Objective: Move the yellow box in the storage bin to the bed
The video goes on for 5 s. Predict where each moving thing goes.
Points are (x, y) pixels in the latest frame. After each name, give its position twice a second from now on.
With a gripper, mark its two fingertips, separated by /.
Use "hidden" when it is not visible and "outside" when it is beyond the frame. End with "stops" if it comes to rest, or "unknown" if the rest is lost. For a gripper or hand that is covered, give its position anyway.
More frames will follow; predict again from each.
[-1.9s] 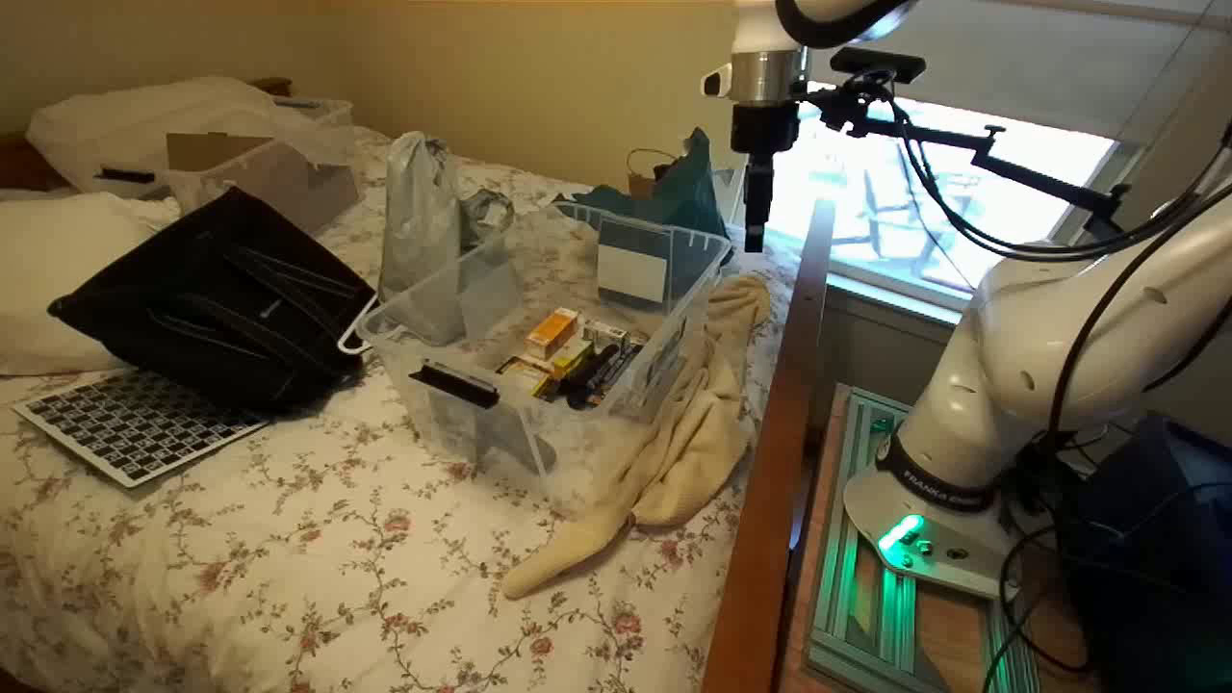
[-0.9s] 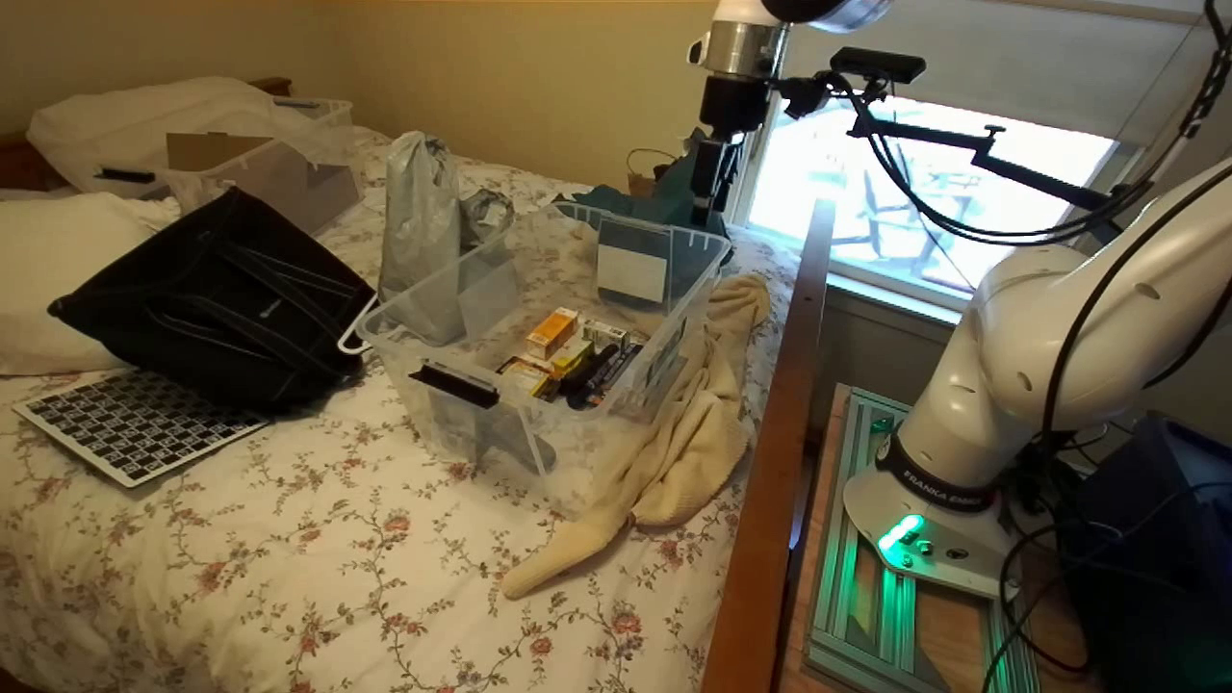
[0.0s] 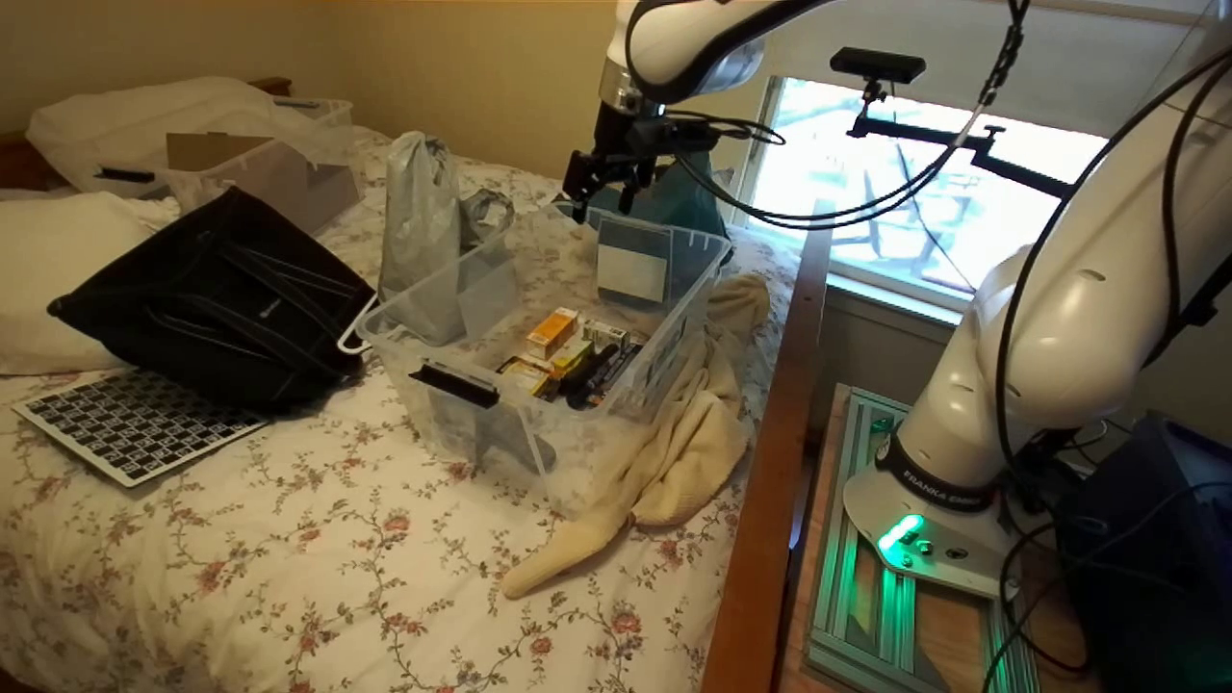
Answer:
gripper: (622, 210)/(580, 220) (615, 214)/(571, 221) (616, 215)/(570, 220) (610, 225)/(558, 218) (604, 249)/(555, 237) (593, 279)/(548, 265) (594, 280)/(549, 266) (596, 314)/(552, 302) (589, 327)/(547, 314) (592, 330)/(549, 319) (599, 339)/(558, 330)

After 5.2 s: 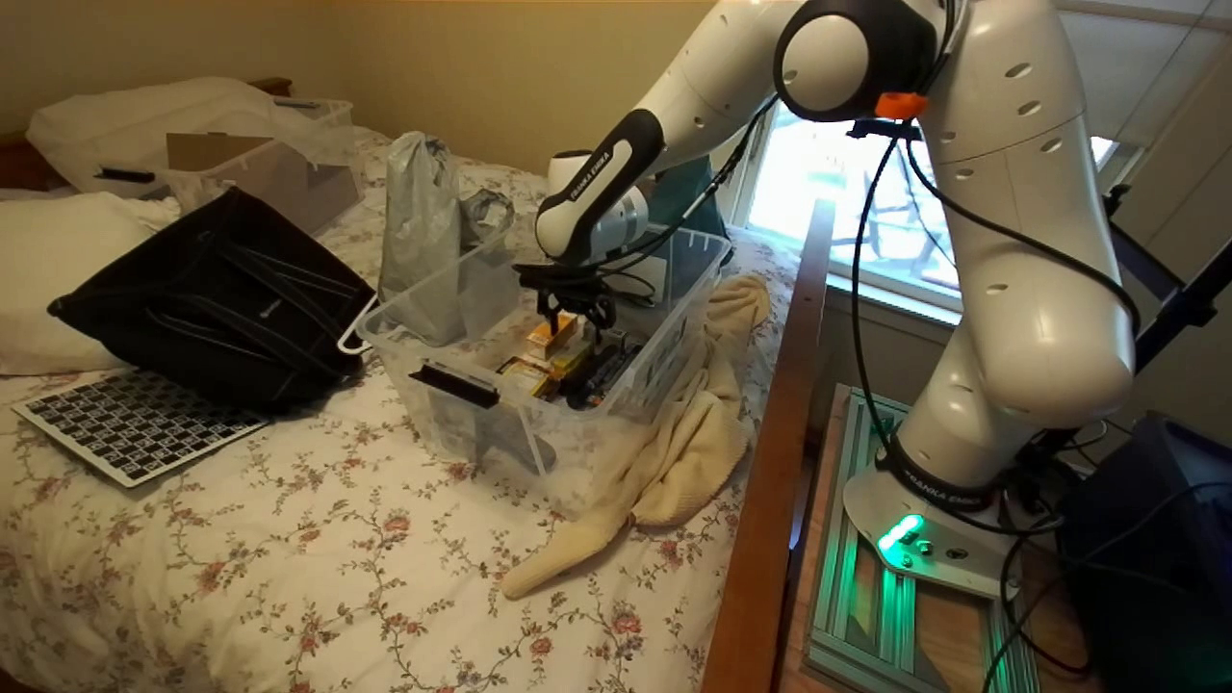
small yellow box: (570, 358) (570, 358) (570, 358) (569, 358) (568, 358) (569, 342) (574, 320) (576, 284) (573, 255) (570, 248) (566, 239)
gripper: (598, 342)/(557, 333) (589, 350)/(560, 344) (581, 352)/(569, 350) (581, 354)/(568, 351) (579, 353)/(568, 351) (582, 332)/(570, 329) (588, 303)/(576, 302) (590, 269)/(576, 268) (579, 231)/(565, 230) stops

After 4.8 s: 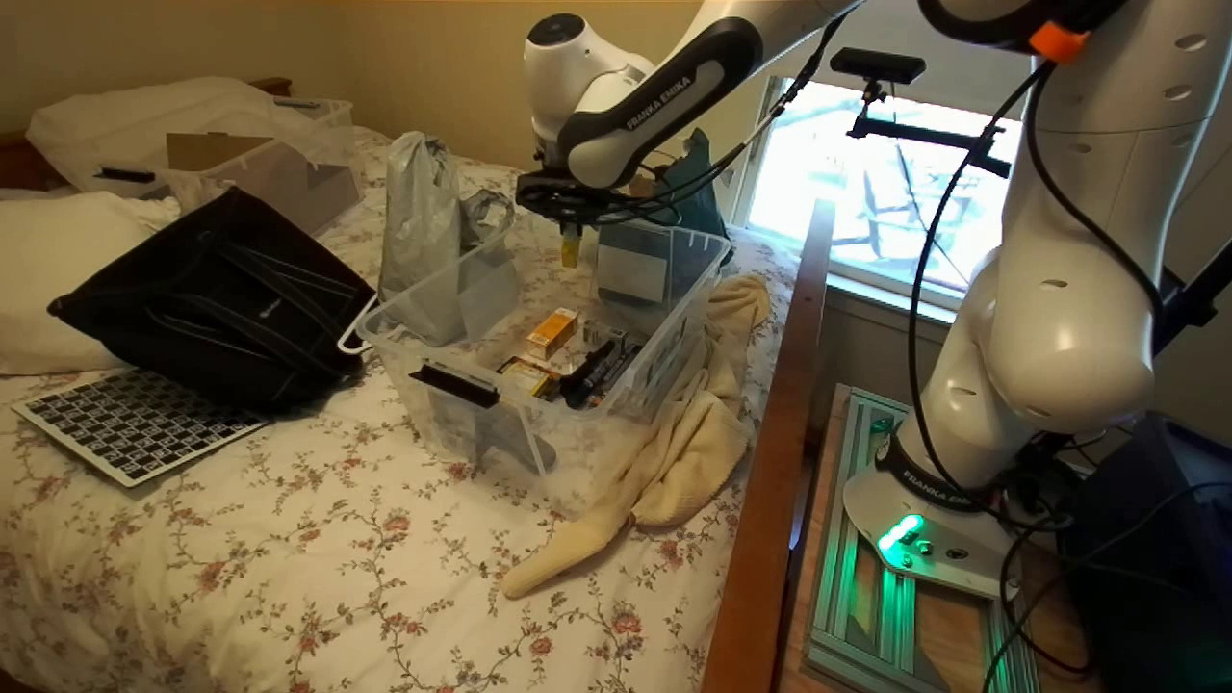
small yellow box: (570, 248) (561, 225) (543, 194) (513, 197) (491, 206) hidden hidden hidden hidden hidden hidden
gripper: (578, 230)/(564, 229) (568, 208)/(554, 207) (549, 174)/(534, 173) (520, 179)/(505, 178) (500, 191)/(485, 189) (494, 207)/(479, 205) (494, 216)/(479, 214) (507, 217)/(468, 211) (513, 211)/(466, 205) (536, 200)/(488, 199) (553, 204)/(505, 208)

